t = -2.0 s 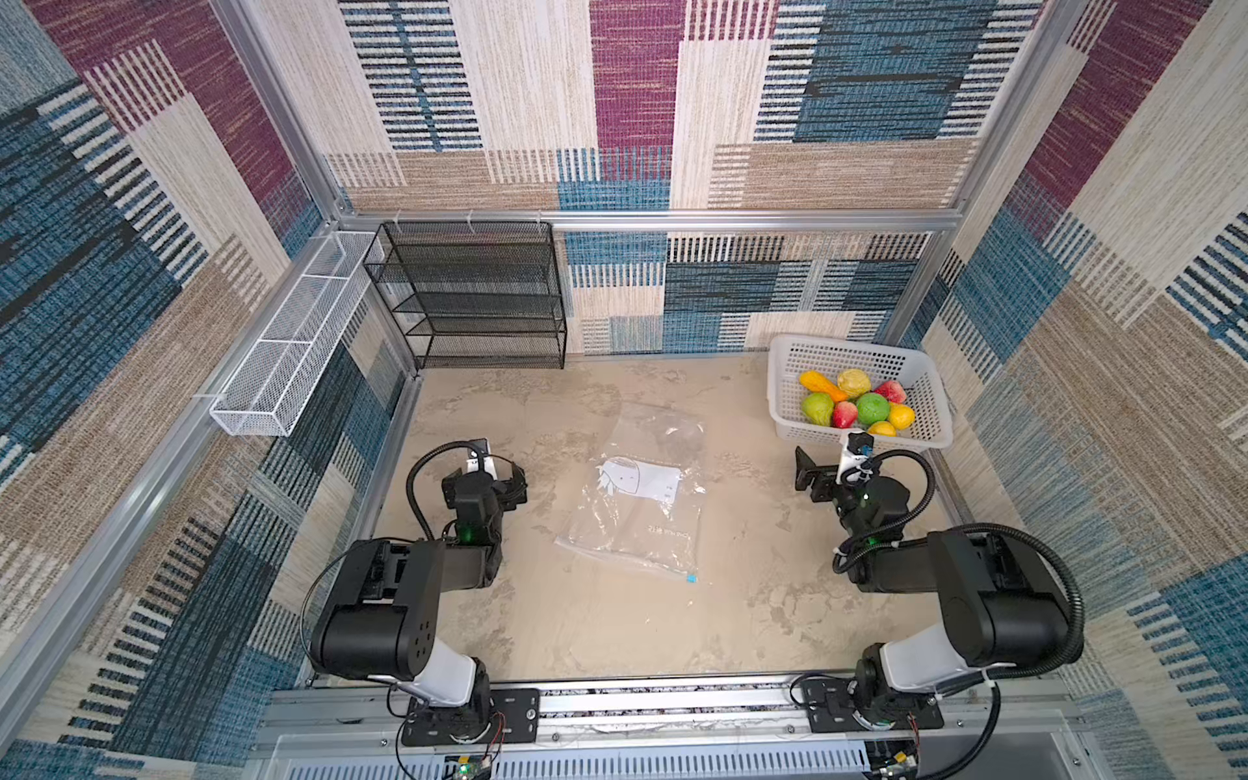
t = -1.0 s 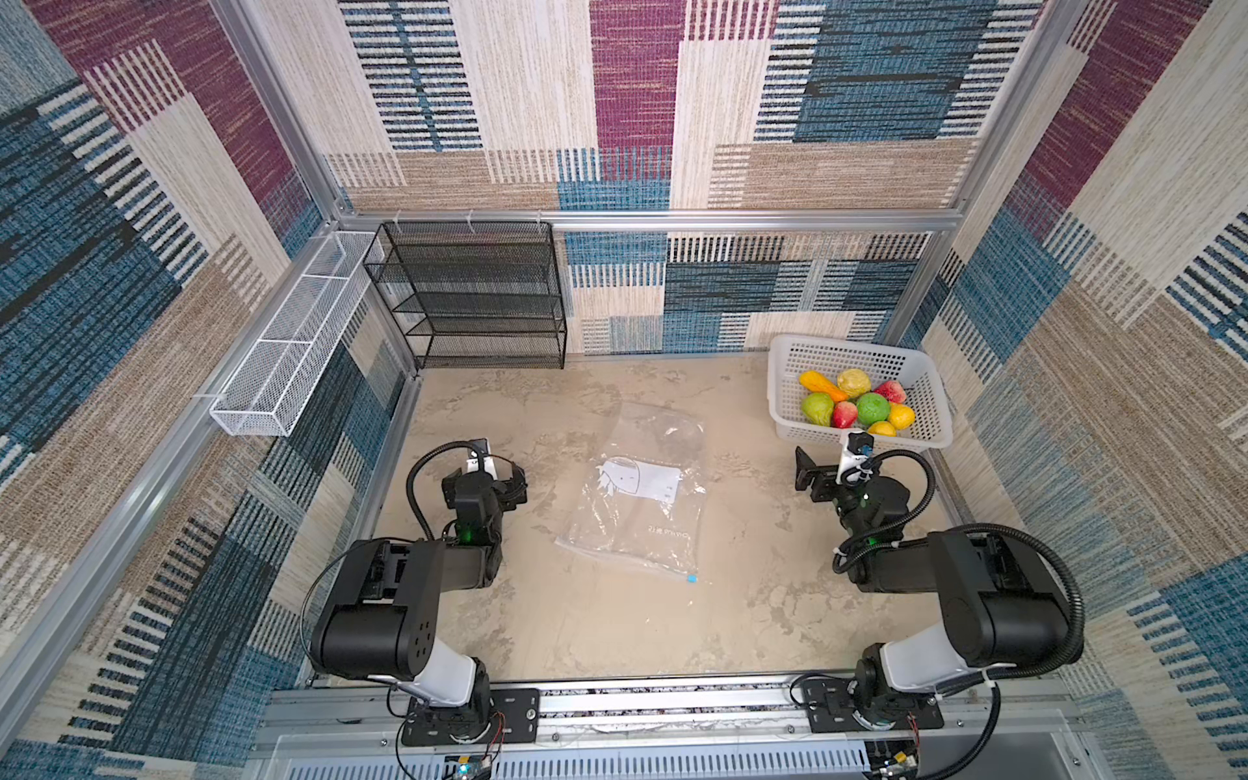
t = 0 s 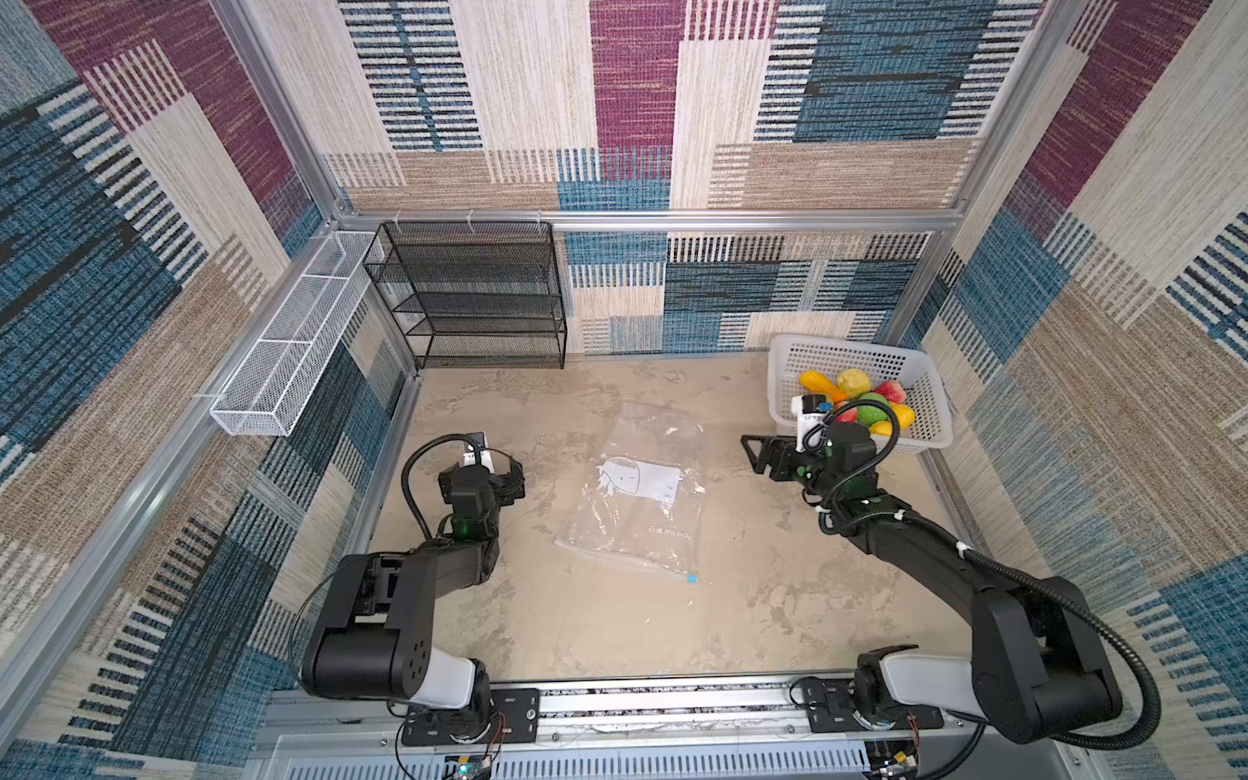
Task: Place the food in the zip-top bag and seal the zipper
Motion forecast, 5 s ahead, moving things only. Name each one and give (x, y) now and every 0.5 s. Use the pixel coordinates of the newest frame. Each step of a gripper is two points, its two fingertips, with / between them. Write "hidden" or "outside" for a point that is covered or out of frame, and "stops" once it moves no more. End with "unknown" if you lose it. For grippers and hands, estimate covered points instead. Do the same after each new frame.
clear zip-top bag: (638, 491) (638, 491) (636, 484) (624, 470) (616, 468) (614, 468) (606, 445) (611, 463) (610, 474) stops
robot's left gripper: (459, 465)/(509, 459) (465, 456)/(512, 442) (540, 501)/(585, 498) (598, 515)/(639, 539) (621, 517)/(647, 550) (631, 526)/(632, 527) (632, 477)/(633, 478) (650, 466)/(651, 466) (650, 474)/(651, 474) (646, 478)/(654, 478) (649, 486)/(650, 486)
robot's right gripper: (741, 440)/(773, 441) (687, 476)/(715, 475) (668, 457)/(684, 457) (644, 416)/(673, 411) (723, 408)/(771, 406) (750, 441)/(797, 445) (713, 465)/(749, 461) (677, 475)/(702, 471) (672, 465)/(680, 464) stops

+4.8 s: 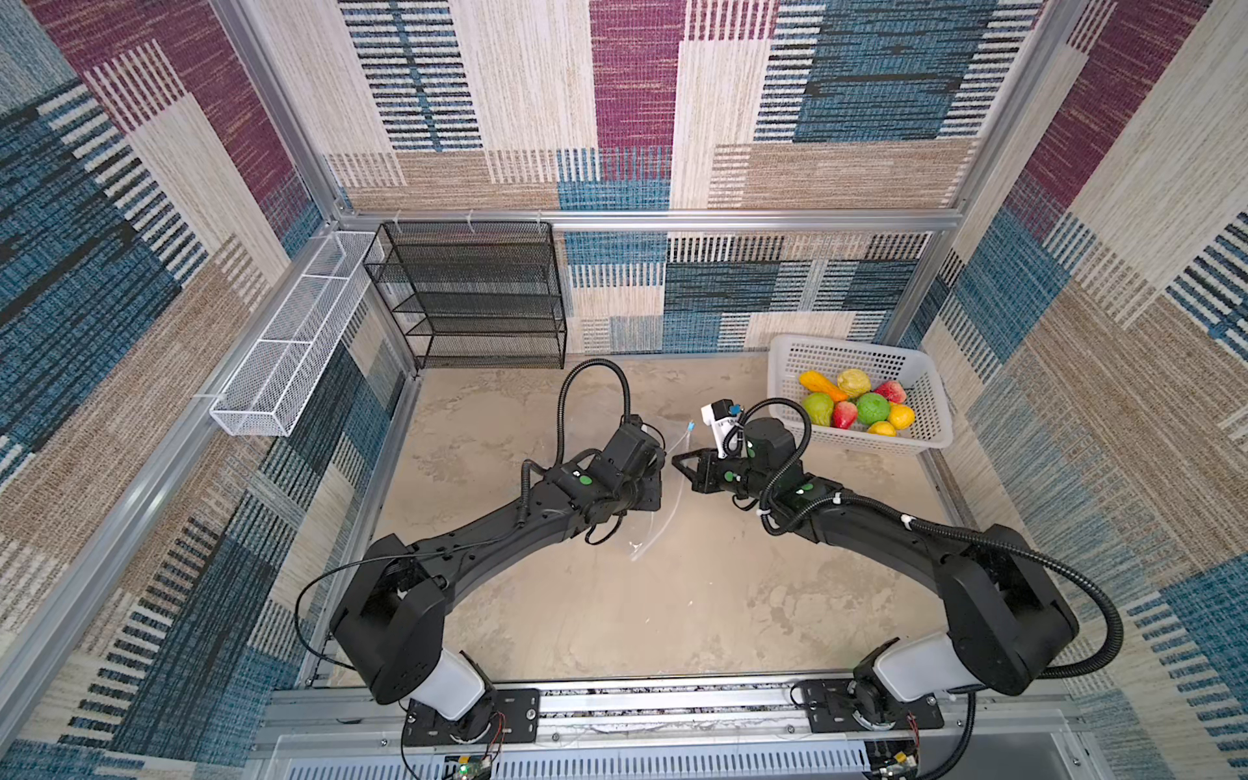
clear zip-top bag: (612, 480) (593, 480) (576, 480) (573, 479) (569, 474) (558, 466) stops
white plastic basket: (860, 392) (860, 392) (860, 392) (860, 392) (860, 392) (860, 392) (860, 392) (860, 392) (859, 393) (829, 409) (778, 441)
yellow-green pear: (817, 408) (817, 408) (817, 408) (817, 408) (817, 408) (817, 408) (817, 408) (817, 408) (817, 408) hidden (743, 484)
long orange fruit: (821, 386) (821, 386) (821, 386) (821, 386) (821, 386) (821, 386) (821, 386) hidden hidden hidden (727, 452)
pale yellow potato: (854, 382) (854, 382) (854, 382) (854, 382) (854, 382) (854, 382) (854, 382) (854, 382) (852, 384) (817, 401) hidden
red apple: (889, 394) (889, 394) (889, 394) (889, 394) (889, 394) (889, 394) (889, 394) (889, 394) (887, 395) (854, 406) (799, 425)
round green fruit: (872, 408) (872, 408) (872, 408) (872, 408) (872, 408) (872, 408) (872, 408) (872, 408) (871, 409) (842, 425) hidden
red strawberry-like fruit: (844, 413) (844, 413) (844, 413) (844, 413) (844, 413) (844, 413) (844, 413) hidden hidden hidden (764, 482)
yellow lemon: (901, 415) (901, 415) (901, 415) (901, 415) (901, 415) (901, 415) (901, 415) (901, 415) (900, 416) (870, 427) (818, 446)
robot's left gripper: (639, 483)/(658, 485) (642, 478)/(644, 478) (619, 479)/(620, 479) (613, 467)/(614, 467) (603, 461)/(604, 460) (586, 454)/(587, 454) (595, 445)/(596, 445) (588, 452)/(589, 452) stops
robot's right gripper: (673, 461)/(673, 461) (660, 446)/(660, 446) (639, 446)/(641, 446) (636, 472)/(657, 464) (608, 464)/(631, 460) (604, 471)/(625, 461) (611, 448)/(642, 431) (710, 393)/(752, 391) (743, 400)/(784, 398) (721, 442)/(757, 440) (670, 499)/(705, 493)

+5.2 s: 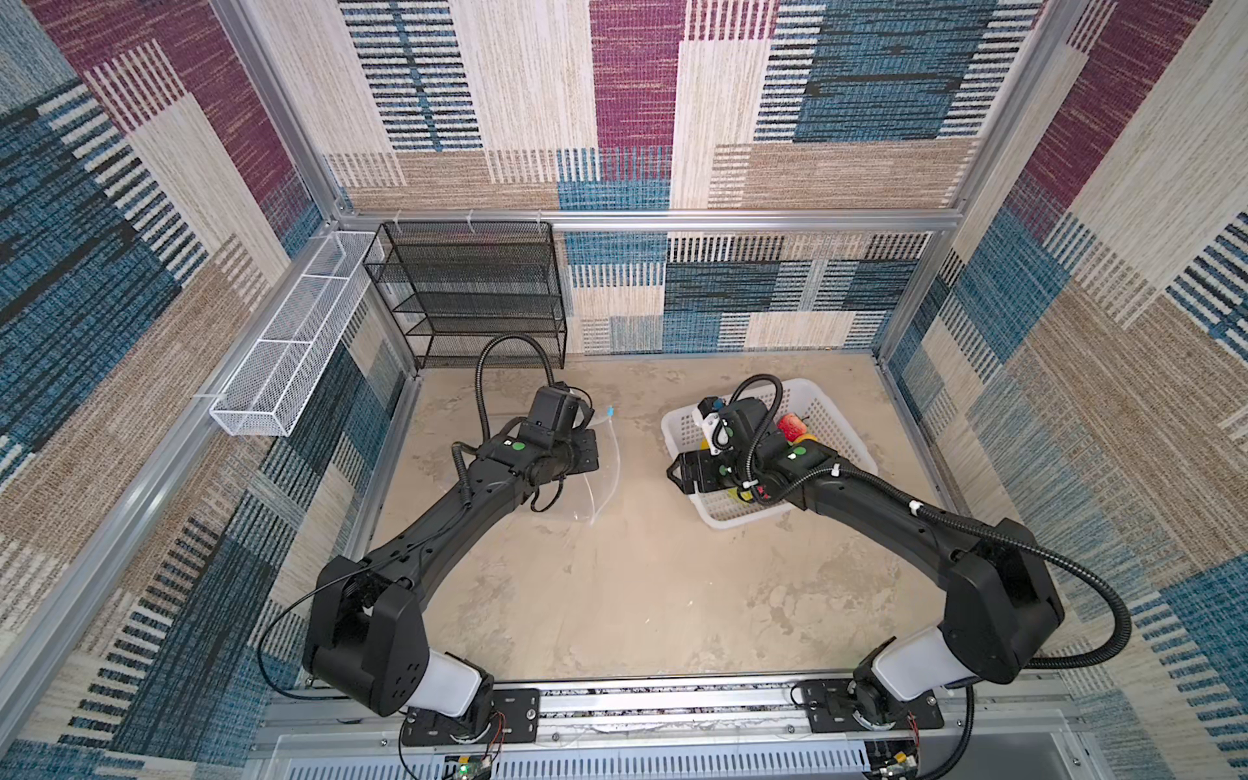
yellow-green pear: (743, 484) (735, 480) (737, 484) (735, 482) (727, 451) (673, 438) (630, 443) (618, 460) (612, 470) hidden hidden
robot's right gripper: (669, 473)/(705, 467) (696, 434)/(733, 424) (720, 482)/(755, 472) (709, 478)/(739, 470) (711, 449)/(737, 443) (657, 429)/(680, 426) (616, 434)/(632, 433) (604, 448)/(619, 450) (598, 456)/(617, 460) (592, 456)/(621, 459) (610, 446)/(640, 445)

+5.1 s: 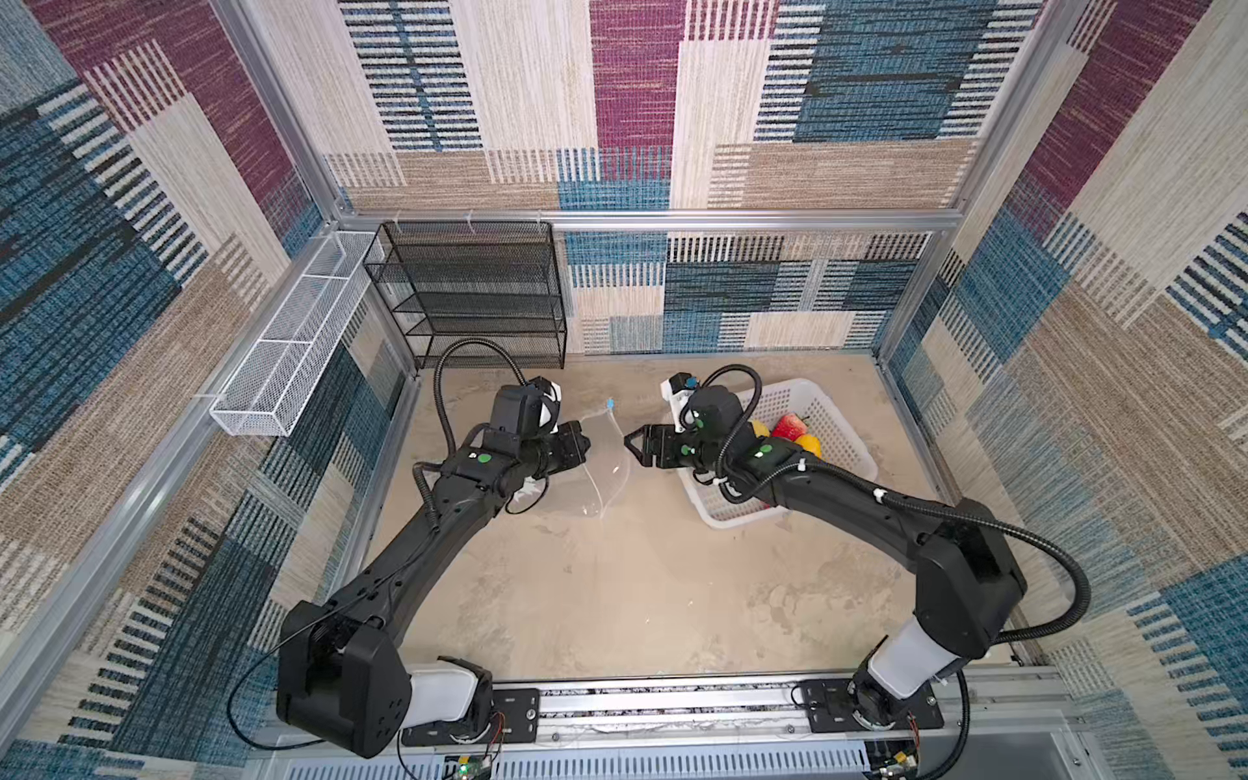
long orange fruit: hidden hidden (731, 456) (731, 456) (727, 454) (723, 450) (702, 437) (634, 456) (614, 450) (612, 470) (550, 484)
robot's right gripper: (626, 440)/(657, 439) (699, 441)/(738, 430) (705, 450)/(735, 429) (706, 459)/(732, 437) (708, 457)/(727, 443) (711, 450)/(726, 440) (684, 434)/(698, 428) (617, 454)/(629, 450) (598, 445)/(611, 446) (595, 462)/(610, 464) (592, 457)/(616, 461)

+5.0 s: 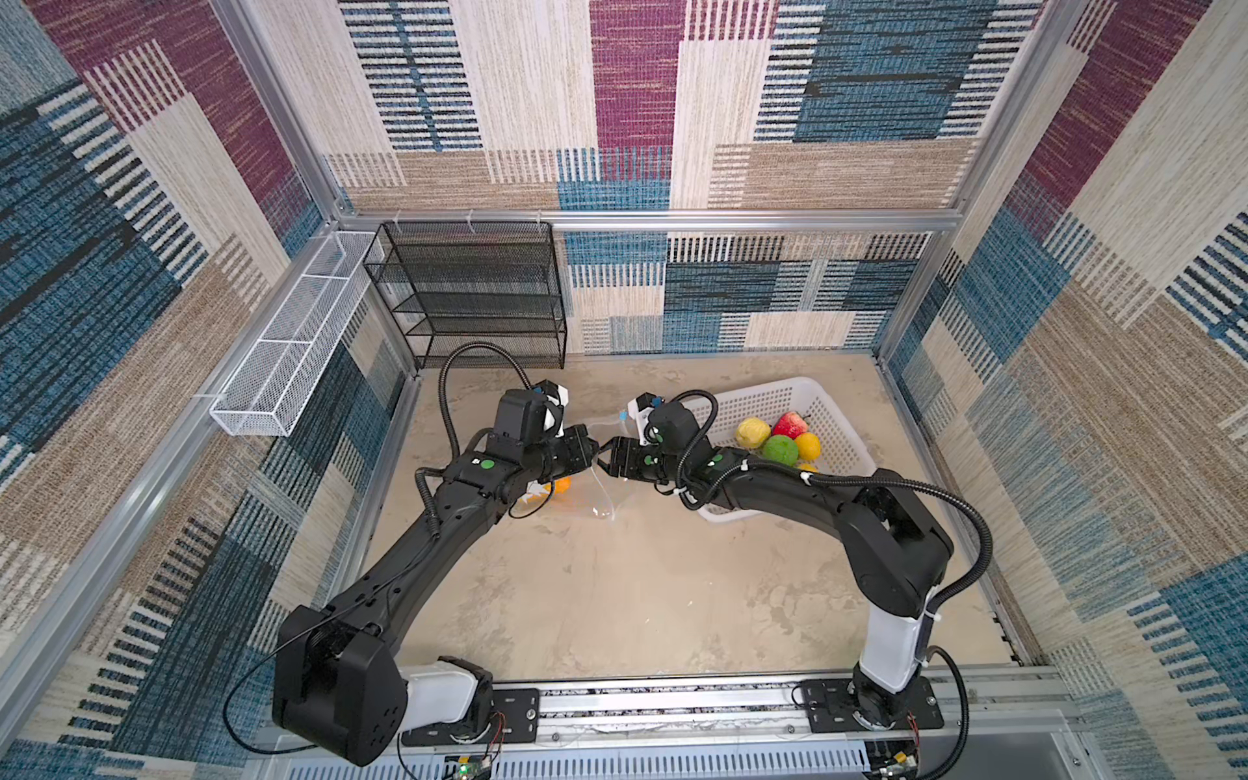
pale yellow potato: (753, 433) (753, 433) (753, 433) (753, 433) (739, 439) (726, 445) (717, 448) stops
robot's right gripper: (592, 457)/(616, 461) (617, 455)/(644, 456) (706, 403)/(748, 408) (748, 398)/(795, 401) (726, 412)/(769, 412) (706, 432)/(745, 429) (702, 429)/(742, 425) (705, 447)/(740, 449) (699, 448)/(733, 454) stops

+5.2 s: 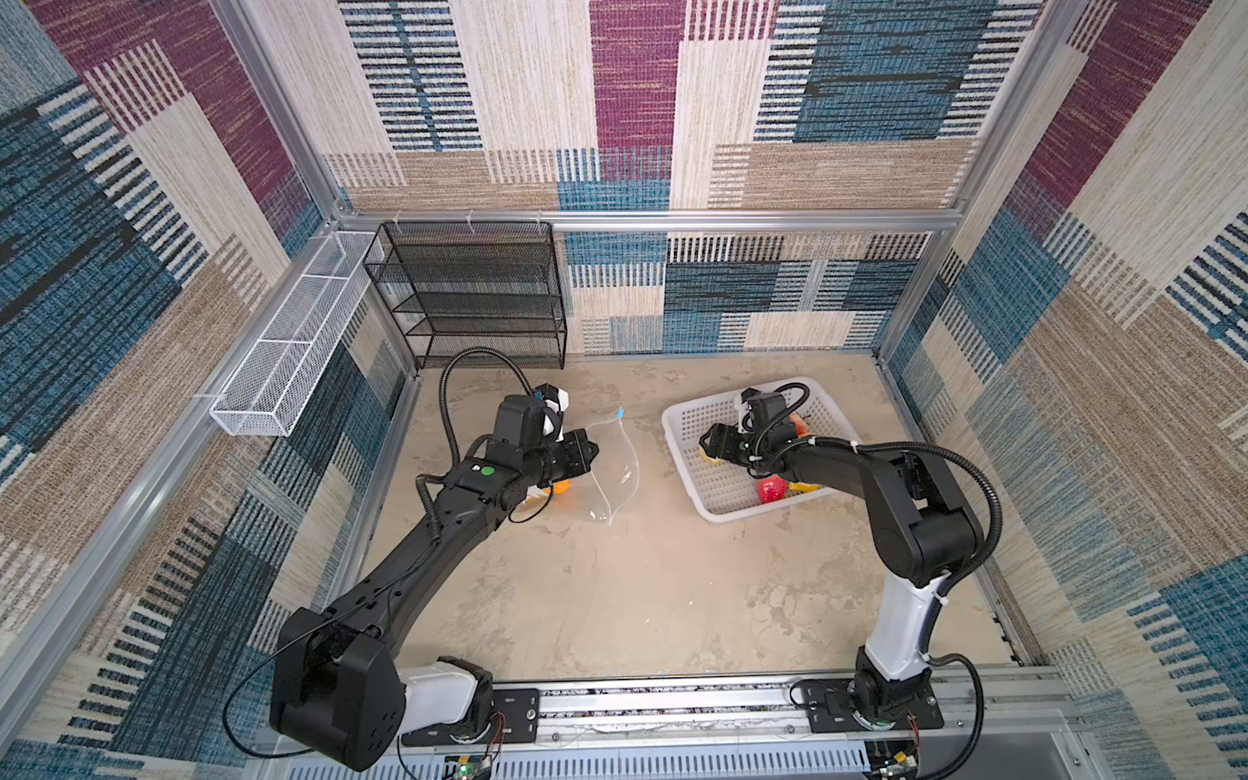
pale yellow potato: (714, 448) (721, 438) (707, 435) (666, 443) (622, 462) (606, 475) (565, 494) stops
robot's right gripper: (700, 441)/(729, 449) (706, 435)/(727, 440) (713, 422)/(735, 423) (649, 451)/(669, 442) (603, 473)/(621, 461) (600, 485)/(624, 472) (597, 469)/(633, 453) (641, 446)/(681, 437) (725, 425)/(769, 429) (762, 432)/(808, 438) (762, 436)/(800, 439)

